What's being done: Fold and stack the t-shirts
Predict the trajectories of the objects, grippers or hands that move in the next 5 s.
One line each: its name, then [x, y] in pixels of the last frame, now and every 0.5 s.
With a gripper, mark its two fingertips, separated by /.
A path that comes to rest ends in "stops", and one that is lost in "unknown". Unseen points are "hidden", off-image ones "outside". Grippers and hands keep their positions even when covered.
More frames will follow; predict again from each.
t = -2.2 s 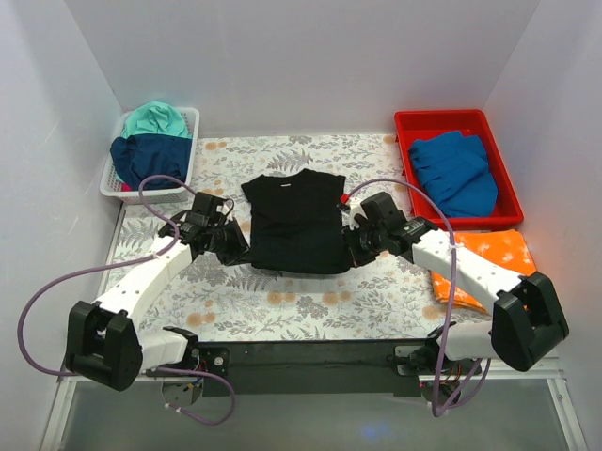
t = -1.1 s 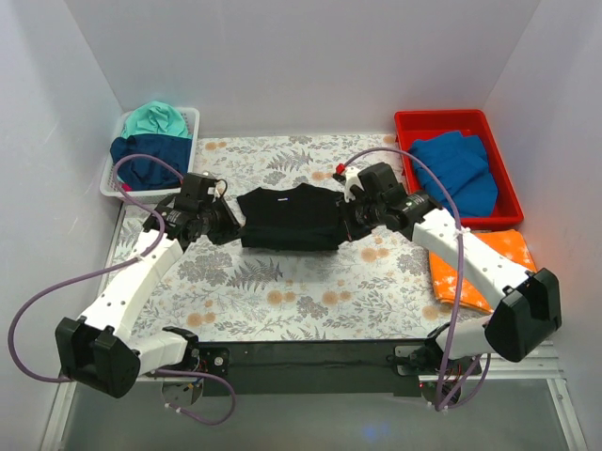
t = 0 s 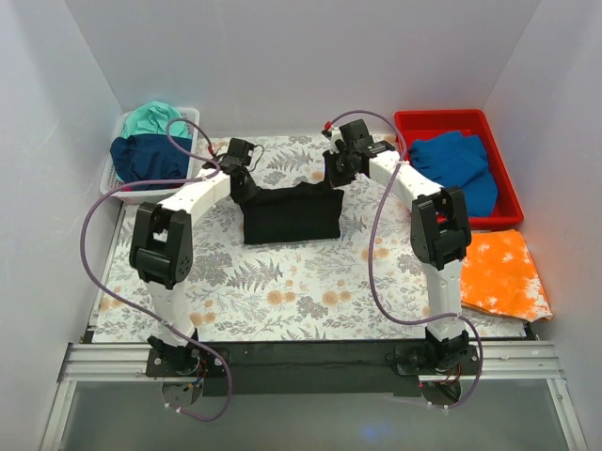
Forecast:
black t-shirt: [292, 214] [292, 199] [292, 199] [291, 203] [289, 209] [289, 211] [290, 211] [286, 213] [254, 229] [216, 242] [193, 239]
robot's left gripper: [249, 198]/[251, 197] [245, 172]/[259, 165] [258, 195]/[271, 188] [260, 224]/[272, 217] [255, 233]/[267, 227] [240, 221]/[257, 213] [242, 224]/[255, 213] [257, 225]/[259, 223] [210, 249]/[213, 248] [173, 250]/[175, 249] [147, 249]/[150, 248]
robot's right gripper: [324, 187]/[324, 187] [323, 167]/[331, 166] [313, 193]/[321, 191] [316, 227]/[322, 226] [323, 237]/[329, 236] [327, 220]/[334, 218] [328, 220]/[335, 219] [330, 220]/[337, 218] [330, 206]/[338, 205] [329, 200]/[336, 198] [333, 207]/[340, 206]

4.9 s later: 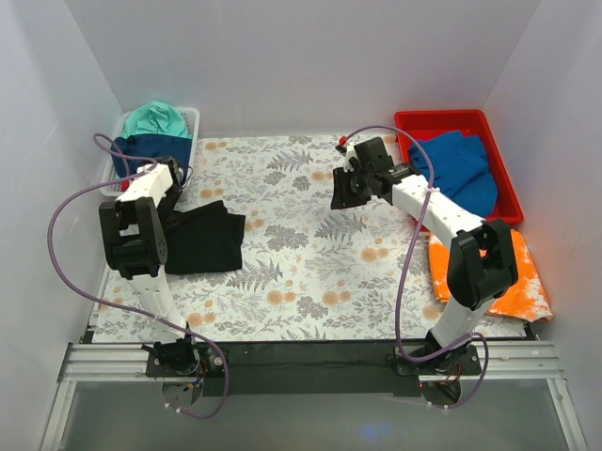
black t-shirt: [197, 240] [184, 237] [164, 233] [159, 234] [159, 234] [159, 234] [158, 234] [155, 235] [150, 238] stops
robot's left gripper: [154, 247]/[157, 246] [138, 244]/[140, 243] [123, 234]/[125, 233] [113, 238]/[126, 232] [152, 218]/[171, 208] [208, 217]/[228, 204] [213, 242]/[231, 230] [200, 254]/[217, 241] [193, 260]/[210, 247] [209, 236]/[227, 224] [192, 232]/[210, 221]
robot's right gripper: [332, 206]/[339, 204] [332, 208]/[339, 207] [334, 215]/[341, 213] [334, 214]/[341, 213] [334, 216]/[340, 215] [337, 226]/[343, 224] [339, 228]/[346, 227] stops

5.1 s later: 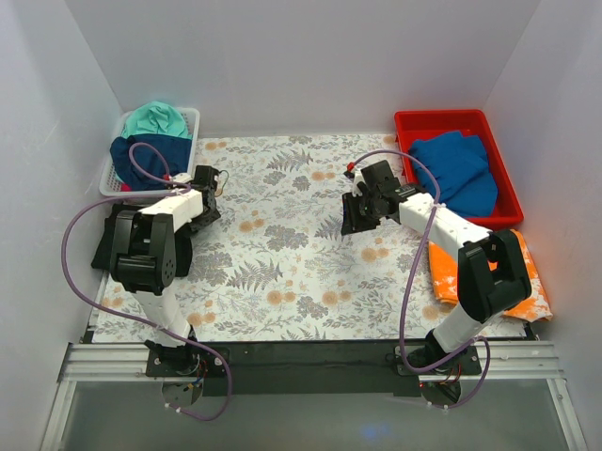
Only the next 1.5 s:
robot's left gripper: [186, 234]/[204, 222] [182, 234]/[201, 222] [186, 208]/[212, 190] [184, 201]/[211, 184]

